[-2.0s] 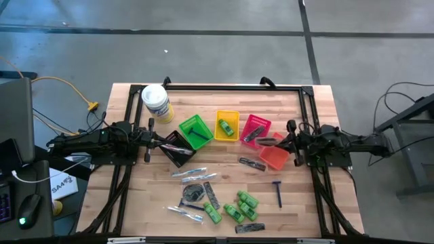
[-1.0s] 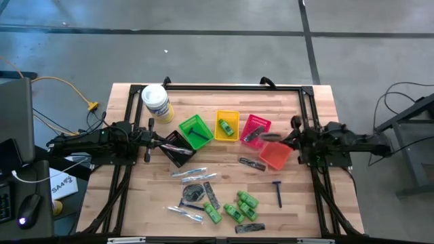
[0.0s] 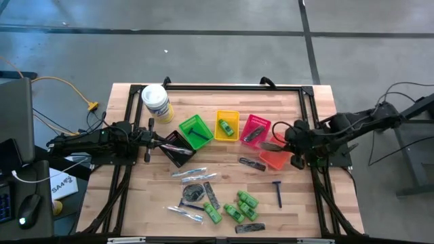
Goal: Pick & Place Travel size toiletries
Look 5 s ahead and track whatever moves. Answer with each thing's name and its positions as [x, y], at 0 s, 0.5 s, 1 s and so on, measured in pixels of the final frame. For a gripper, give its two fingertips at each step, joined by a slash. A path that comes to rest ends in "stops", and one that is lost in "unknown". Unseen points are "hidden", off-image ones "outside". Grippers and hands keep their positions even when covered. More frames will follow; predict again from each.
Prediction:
bagged black coiled item: [271, 146] [280, 149] [280, 151] [279, 152] hidden hidden hidden hidden hidden hidden hidden
robot's right gripper: [282, 150]/[283, 150] [290, 151]/[290, 151] [288, 153]/[288, 153] [287, 153]/[287, 153] [285, 153]/[285, 153] [281, 161]/[282, 156] [279, 161]/[282, 152] [276, 158]/[276, 157] [275, 160]/[275, 160] [274, 159]/[274, 159] [277, 154]/[277, 154]

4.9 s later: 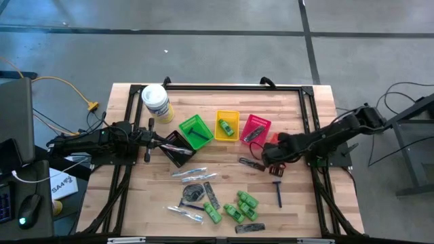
robot's right gripper: [274, 156]/[274, 156] [279, 154]/[279, 154] [276, 154]/[276, 154] [267, 156]/[267, 156] [275, 152]/[275, 152] [275, 147]/[275, 147] stops

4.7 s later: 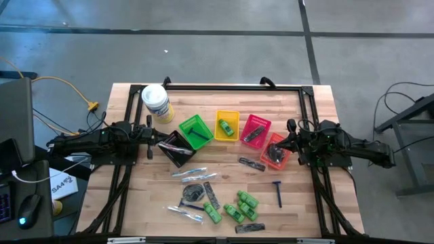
robot's left gripper: [170, 137]/[170, 137] [170, 137]/[170, 137] [170, 137]/[170, 137] [170, 137]/[170, 137] [170, 137]/[170, 137] [170, 136]/[170, 136] [169, 137]/[169, 137] [169, 130]/[169, 130] stops
robot's right gripper: [276, 145]/[276, 145] [276, 146]/[276, 145] [276, 146]/[276, 146] [276, 146]/[276, 146] [276, 146]/[276, 146] [277, 148]/[277, 148] [272, 156]/[272, 156] [259, 163]/[259, 162] [254, 186]/[254, 186] [249, 198]/[250, 187] [250, 204]/[252, 193]

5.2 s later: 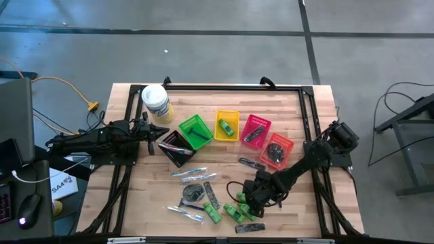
small green bottle: [247, 200] [247, 200] [241, 187] [251, 159] [266, 143] [271, 140] [269, 139] [252, 132] [230, 122] stops
robot's right gripper: [250, 203]/[252, 193] [250, 201]/[252, 191] [246, 194]/[247, 189] [248, 164]/[248, 158] [266, 147]/[266, 142] [269, 146]/[268, 141] [269, 146]/[268, 141] [253, 140]/[254, 136] [230, 129]/[232, 125] [227, 124]/[230, 121] [226, 127]/[229, 124]

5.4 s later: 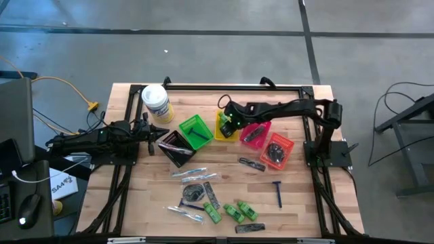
robot's right gripper: [225, 128]/[229, 125] [225, 131]/[229, 127] [222, 132]/[229, 126] [222, 122]/[228, 117] [222, 142]/[224, 135] [230, 144]/[231, 137] [231, 145]/[231, 138] [229, 143]/[230, 139] [228, 142]/[228, 141] [227, 148]/[227, 141] [221, 143]/[221, 134]

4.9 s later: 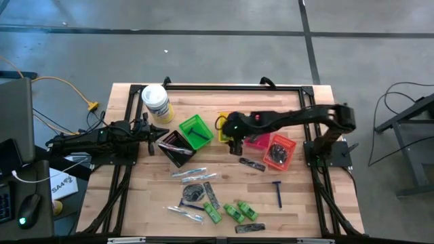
robot's left gripper: [168, 130]/[168, 130] [168, 131]/[168, 131] [169, 128]/[169, 128] [169, 128]/[169, 128] [169, 127]/[169, 127] [185, 147]/[185, 147] [197, 194]/[197, 196] [203, 208]/[202, 216] [198, 206]/[196, 214] [195, 203]/[193, 211] [193, 207]/[193, 208]
robot's right gripper: [224, 144]/[225, 135] [246, 134]/[245, 129] [277, 139]/[277, 139] [280, 140]/[280, 140] [277, 143]/[277, 143] [276, 141]/[276, 141] [277, 144]/[277, 144] stops

